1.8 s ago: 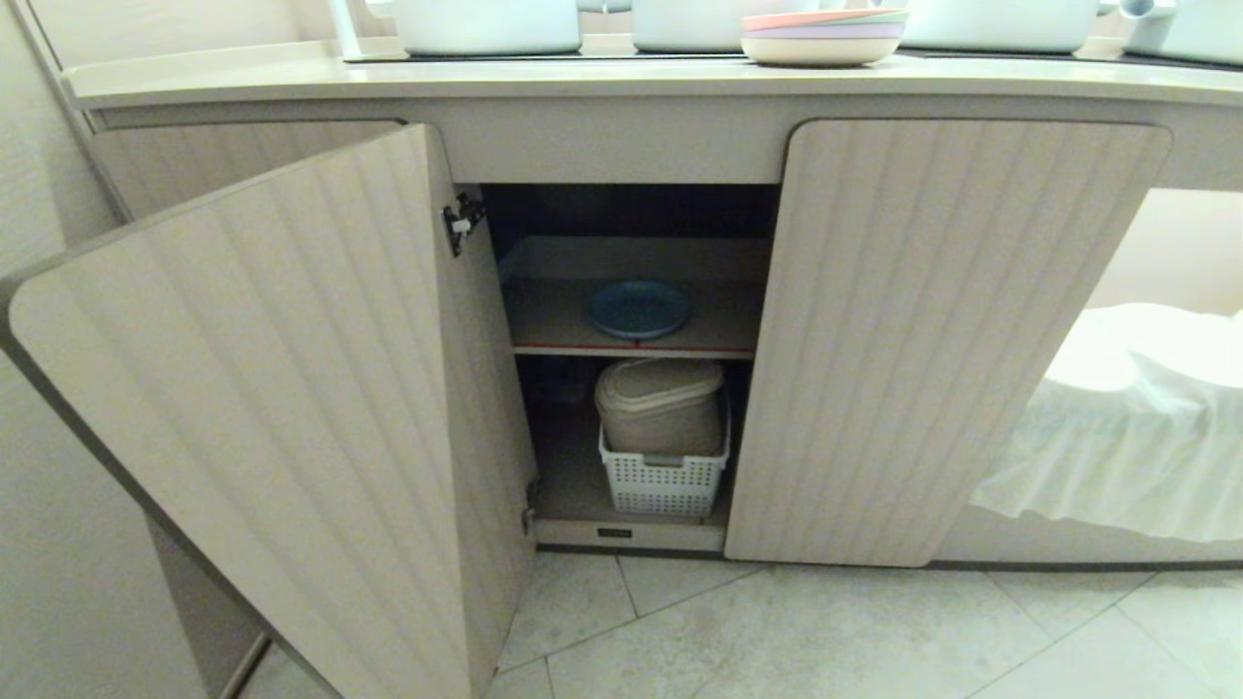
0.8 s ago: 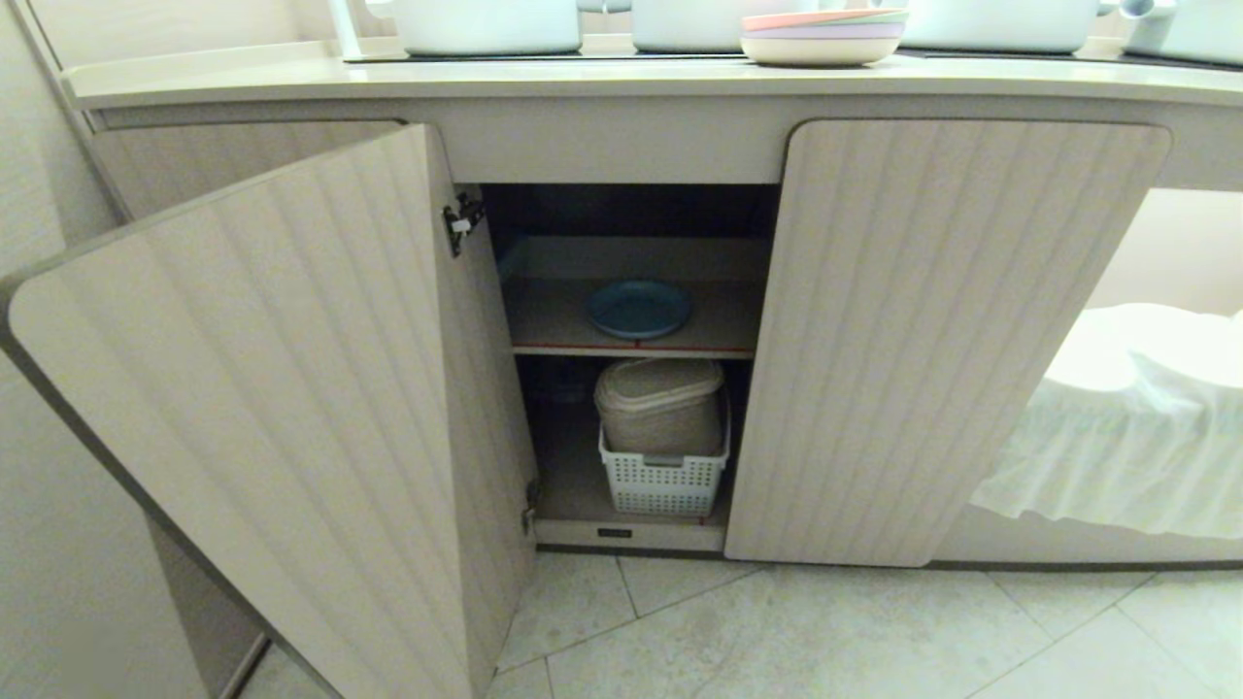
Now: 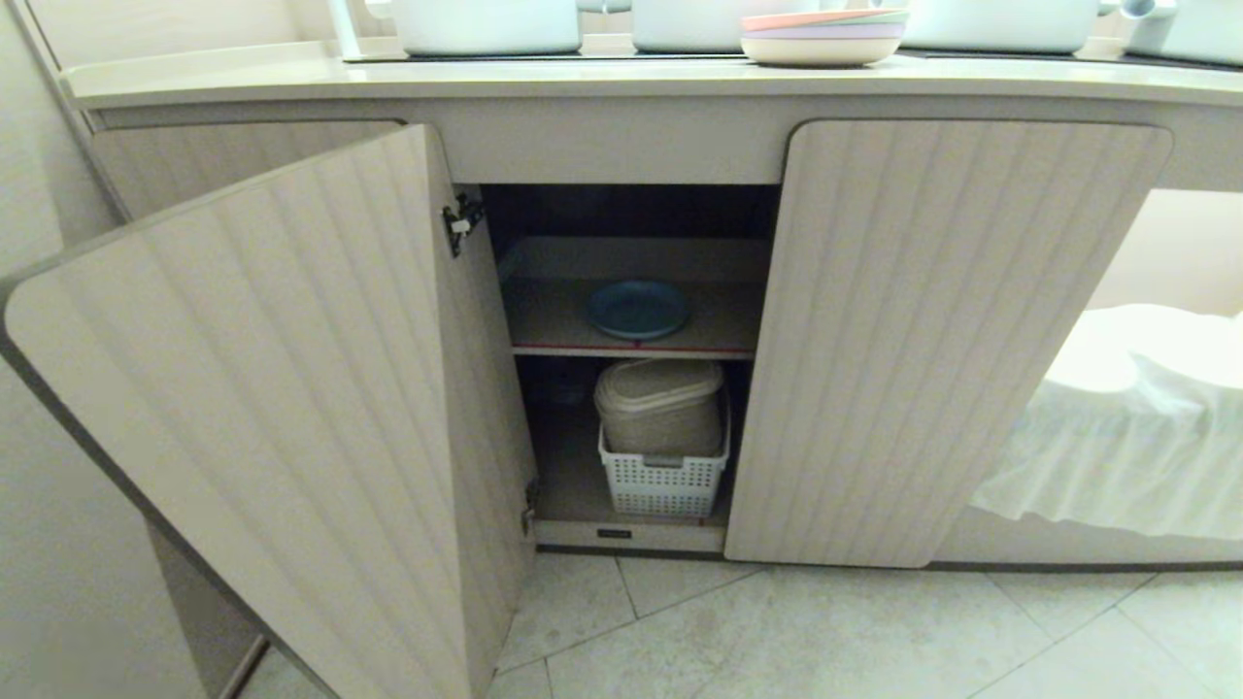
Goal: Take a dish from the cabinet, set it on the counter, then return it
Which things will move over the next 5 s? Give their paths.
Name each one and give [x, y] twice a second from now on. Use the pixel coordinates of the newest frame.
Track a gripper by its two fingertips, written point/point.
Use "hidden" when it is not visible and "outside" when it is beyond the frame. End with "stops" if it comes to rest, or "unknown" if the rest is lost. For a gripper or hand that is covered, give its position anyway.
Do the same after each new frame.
blue plate: [639, 309] [597, 311] [549, 311] [499, 311] [495, 311] [495, 311] [495, 311] [491, 316] [481, 339] [464, 373] [446, 405]

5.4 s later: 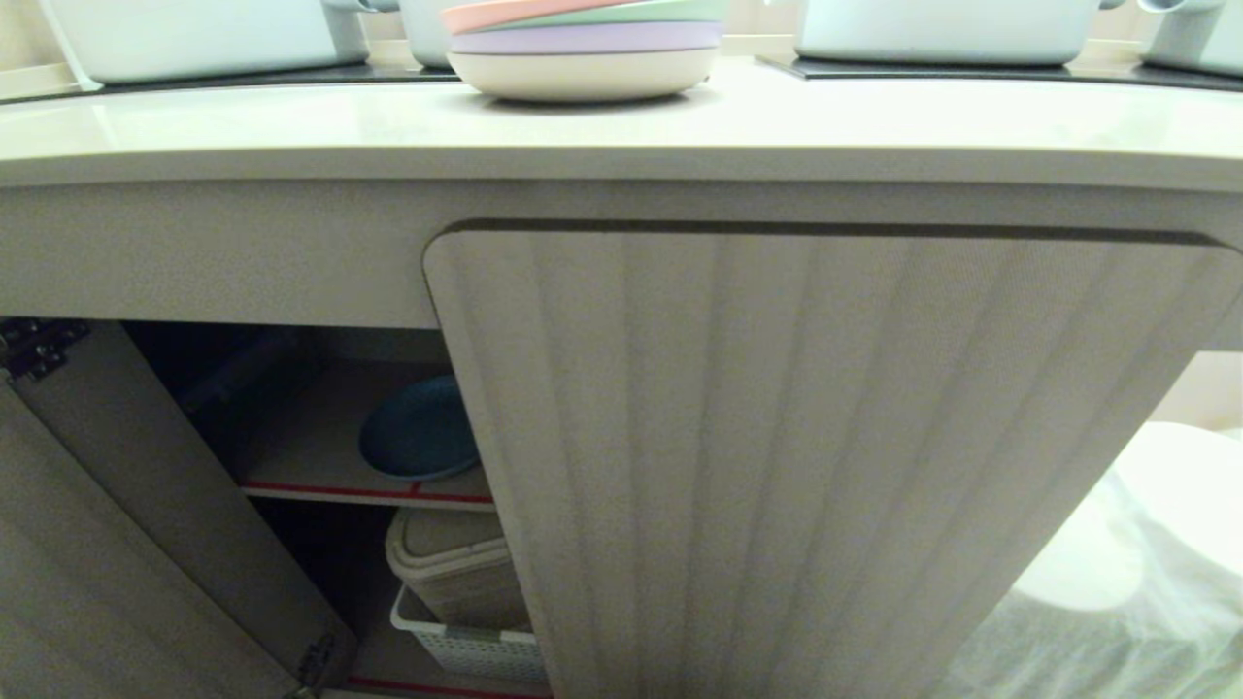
robot's left gripper: outside outside outside outside outside outside outside [276, 638]/[278, 638] [334, 574]/[336, 573] [360, 519]/[362, 518] [373, 519]/[375, 518]

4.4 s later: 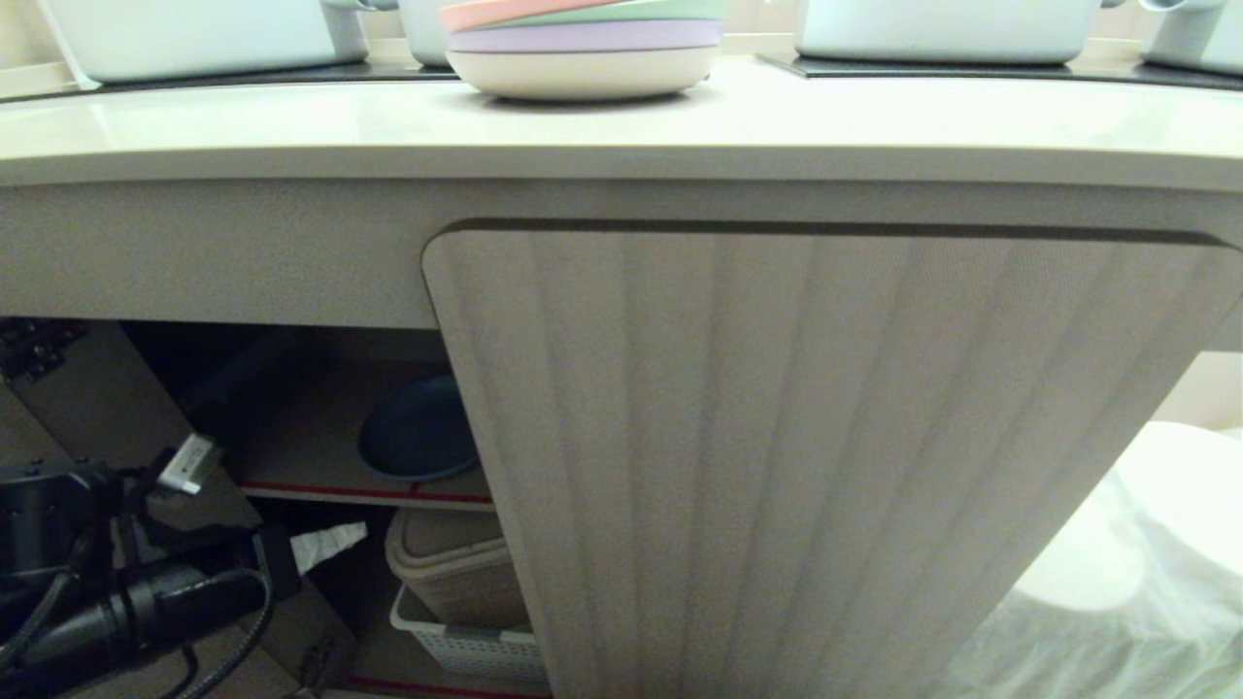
robot's left gripper: [355, 535]/[357, 534] [374, 517]/[376, 515] [366, 510]/[368, 509] [355, 483]/[357, 482] [356, 478]/[358, 477] [354, 479]/[360, 476] [337, 484]/[378, 459] [328, 487]/[387, 458] [321, 477]/[391, 453] [308, 477]/[385, 449] [313, 459]/[390, 432]

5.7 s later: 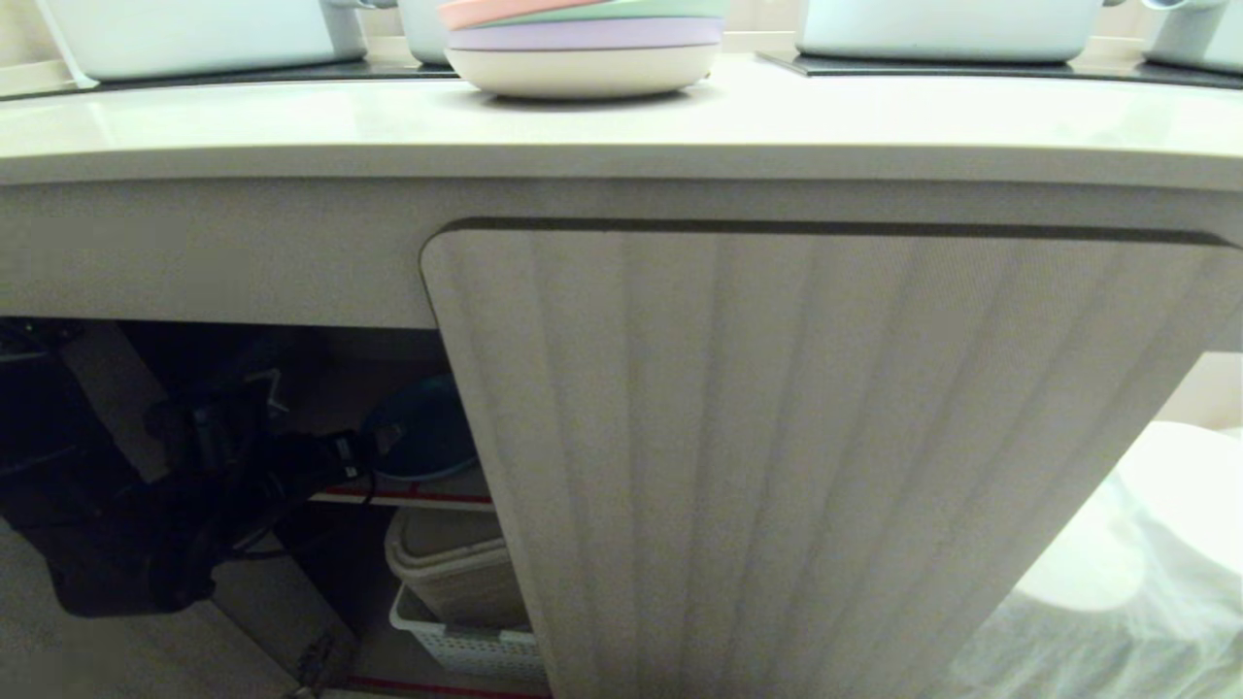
robot's left gripper: [320, 450]/[396, 429] [323, 456]/[399, 435] [331, 456]/[406, 436] [335, 459]/[410, 439] [337, 473]/[412, 452] [342, 478]/[417, 457] [347, 457]/[420, 437] [348, 458]/[421, 436] [351, 451]/[422, 423] stops

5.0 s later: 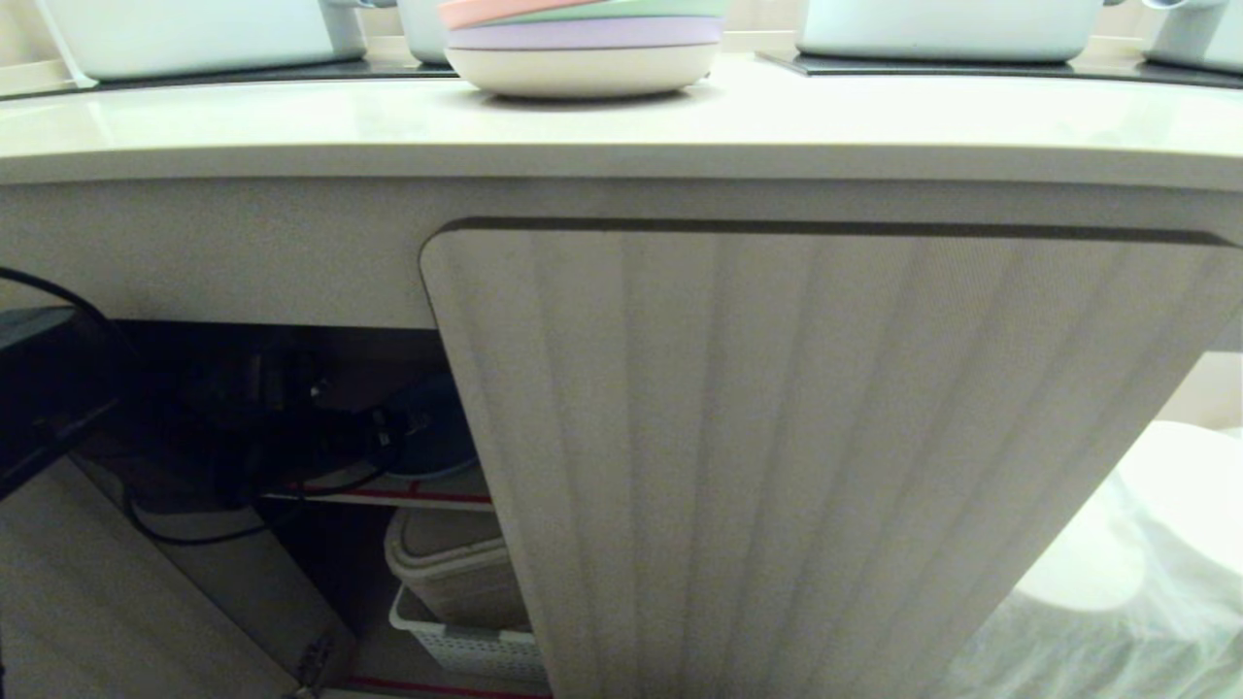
blue plate: [433, 427] [433, 427] [448, 420] [453, 428] [451, 425] [445, 427] [438, 442] [429, 458] [416, 471] [406, 489] [397, 520]
robot's left gripper: [356, 450]/[425, 421] [357, 452]/[427, 423] [375, 442]/[408, 428] [390, 434]/[393, 433] [388, 430]/[391, 429] [380, 433]/[383, 432] [361, 455]/[363, 454] [349, 472]/[352, 471] [326, 487]/[328, 485] [312, 505]/[315, 504] [296, 537]/[299, 535]

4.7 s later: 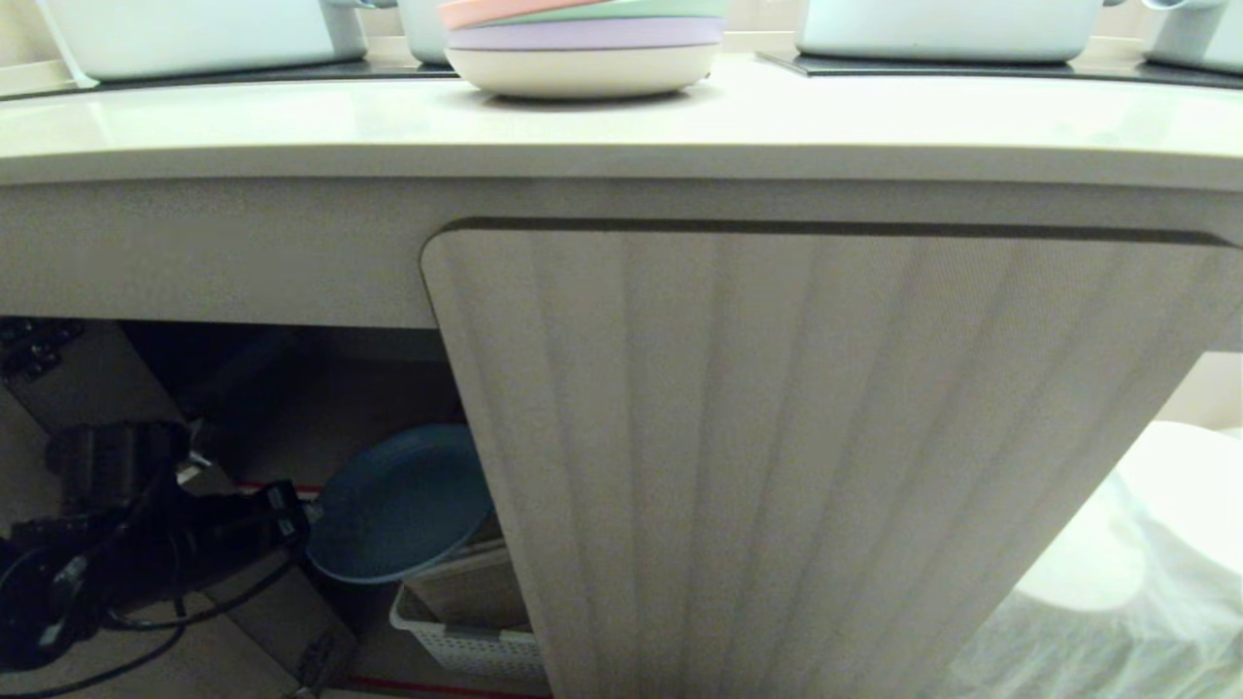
blue plate: [402, 503] [393, 536] [381, 561] [368, 587] [368, 621] [377, 648] [391, 670] [405, 693] stops
robot's left gripper: [305, 521]/[308, 519] [292, 553]/[294, 552] [270, 592]/[273, 590] [249, 611]/[252, 608] [243, 648]/[246, 646] [246, 685]/[249, 683] outside outside outside outside outside

